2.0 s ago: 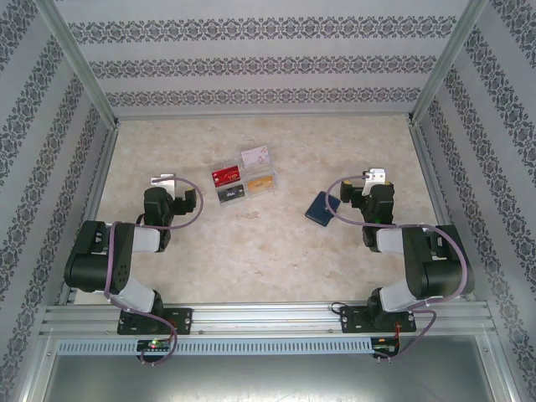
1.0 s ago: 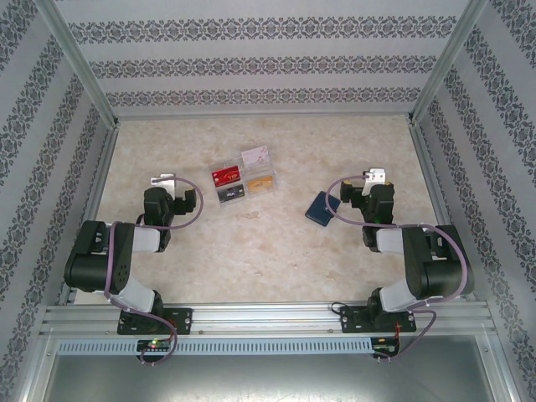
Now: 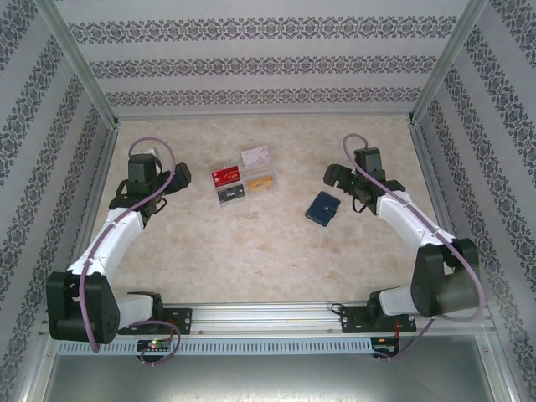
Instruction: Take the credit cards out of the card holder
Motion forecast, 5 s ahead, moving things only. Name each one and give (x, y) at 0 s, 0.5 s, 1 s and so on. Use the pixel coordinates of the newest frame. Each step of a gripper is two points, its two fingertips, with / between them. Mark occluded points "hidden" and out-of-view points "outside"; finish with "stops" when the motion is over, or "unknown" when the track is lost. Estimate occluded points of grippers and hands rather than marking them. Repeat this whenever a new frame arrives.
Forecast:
dark blue card holder: (322, 209) (322, 209) (292, 220) (286, 223) (285, 222) (281, 221) stops
robot's left gripper: (157, 179)/(184, 168) (164, 182)/(190, 172) (193, 193)/(216, 183) (250, 216)/(265, 211) (270, 220)/(283, 216) (271, 223)/(282, 219) (275, 226)/(283, 221) (281, 219)/(283, 218) stops
robot's right gripper: (330, 174)/(355, 184) (315, 200)/(328, 206) (279, 216)/(293, 216) (299, 217)/(305, 218) (299, 222)/(304, 223) (294, 216)/(300, 218) (288, 223)/(292, 224) (288, 217)/(296, 219) (284, 215)/(293, 218) (283, 217)/(291, 220) (294, 219)/(298, 220)

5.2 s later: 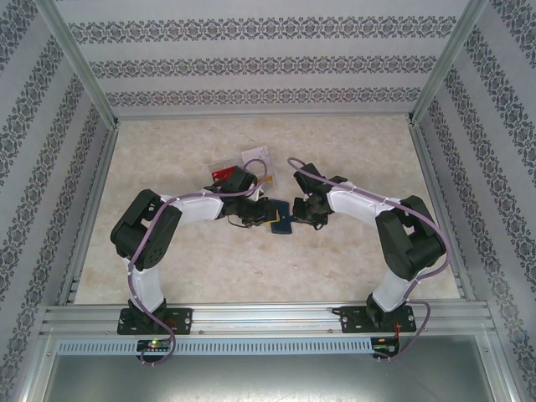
robot's left gripper: (277, 220)/(279, 219) (271, 223)/(282, 218) (251, 202)/(270, 195) (226, 200)/(249, 192) (247, 206)/(261, 201) (284, 202)/(288, 201) (292, 212)/(293, 211) (289, 216)/(290, 216) (272, 204)/(280, 203) (251, 214)/(266, 210) (253, 218)/(266, 214)
robot's right gripper: (296, 220)/(303, 221) (292, 216)/(297, 217) (291, 205)/(294, 205) (272, 201)/(275, 201) (298, 204)/(301, 204) (305, 203)/(309, 204) (304, 202)/(311, 203) (297, 218)/(298, 218) (293, 218)/(297, 220) stops

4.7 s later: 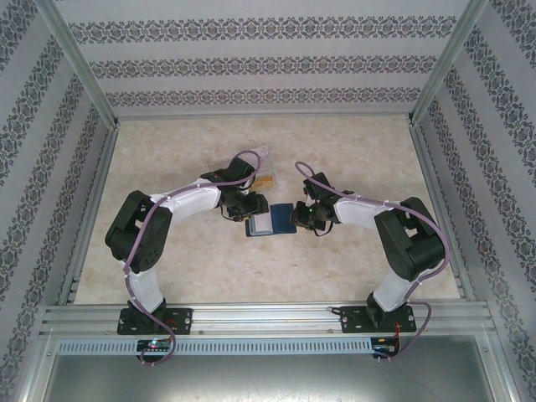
robot's left gripper: (253, 216)/(267, 211) (255, 219)/(266, 215) (257, 220)/(270, 216) (262, 220)/(275, 215) (277, 213)/(288, 207) (283, 214)/(292, 208) (275, 211)/(281, 207) (245, 215)/(253, 211) (240, 215)/(249, 211) (250, 215)/(258, 211) (250, 214)/(259, 210)
robot's right gripper: (292, 222)/(296, 223) (292, 222)/(296, 223) (292, 222)/(295, 223) (292, 222)/(295, 223) (293, 219)/(298, 220) (294, 217)/(298, 218) (282, 217)/(283, 218) (278, 214)/(284, 215) (264, 215)/(273, 215) (267, 219)/(277, 221) (269, 219)/(279, 221)

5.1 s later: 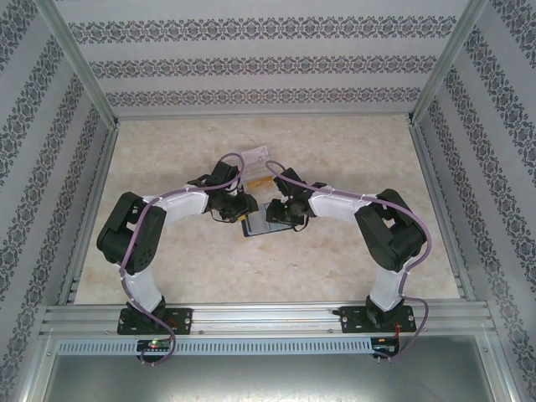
robot's left gripper: (249, 215)/(258, 210) (251, 217)/(260, 212) (253, 217)/(262, 211) (256, 215)/(262, 211) (256, 215)/(262, 211) (258, 215)/(263, 212) (261, 215)/(266, 212) (268, 215)/(274, 212) (285, 214)/(293, 208) (276, 209)/(282, 206) (258, 211)/(262, 208)
robot's right gripper: (269, 219)/(279, 221) (269, 219)/(279, 221) (269, 219)/(277, 221) (268, 218)/(278, 220) (270, 218)/(277, 220) (271, 218)/(278, 219) (271, 218)/(278, 219) (278, 219)/(286, 221) (293, 213)/(303, 216) (287, 210)/(298, 213) (270, 215)/(277, 217)

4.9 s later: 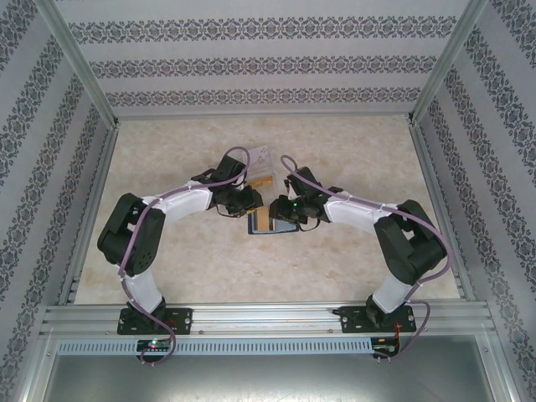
orange card with black stripe: (265, 219) (265, 219) (266, 219) (266, 219) (266, 219) (267, 219) (269, 220) (270, 220) (269, 219) (285, 217) (283, 205)
robot's left gripper: (258, 208)/(263, 205) (258, 214)/(261, 212) (259, 215)/(261, 214) (259, 215)/(261, 214) (259, 215)/(261, 214) (258, 215)/(263, 213) (260, 216)/(263, 214) (260, 216)/(262, 214) (260, 216)/(263, 214) (257, 212)/(267, 207) (267, 204)/(279, 194)
robot's right gripper: (270, 214)/(277, 216) (273, 217)/(278, 218) (271, 217)/(275, 219) (271, 215)/(275, 217) (270, 217)/(274, 219) (273, 218)/(273, 218) (276, 219)/(278, 220) (274, 220)/(278, 222) (276, 220)/(276, 220) (290, 215)/(291, 216) (293, 193)/(293, 193)

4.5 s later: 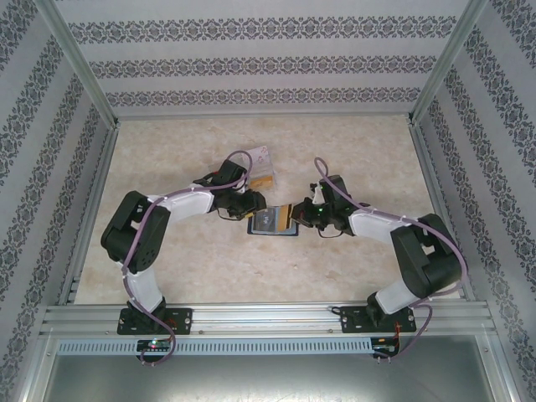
orange card with black stripe: (285, 217) (283, 205) (282, 194) (279, 186) (273, 183) (267, 181) (262, 180) stops
robot's left gripper: (257, 212)/(267, 208) (267, 205)/(278, 194) (280, 189)/(283, 184) (274, 187)/(274, 187) (259, 168)/(259, 168) (262, 175)/(263, 176) (264, 177)/(264, 177) (259, 175)/(262, 182) (257, 165)/(262, 174) (211, 162)/(238, 176) (191, 190)/(221, 190)
robot's right gripper: (290, 216)/(290, 216) (293, 194)/(293, 194) (290, 185)/(290, 186) (290, 187)/(295, 197) (295, 185)/(312, 200) (302, 183)/(319, 199) (302, 184)/(319, 199) (302, 183)/(318, 199) (297, 188)/(314, 202) (265, 213)/(280, 216) (263, 218)/(275, 219)

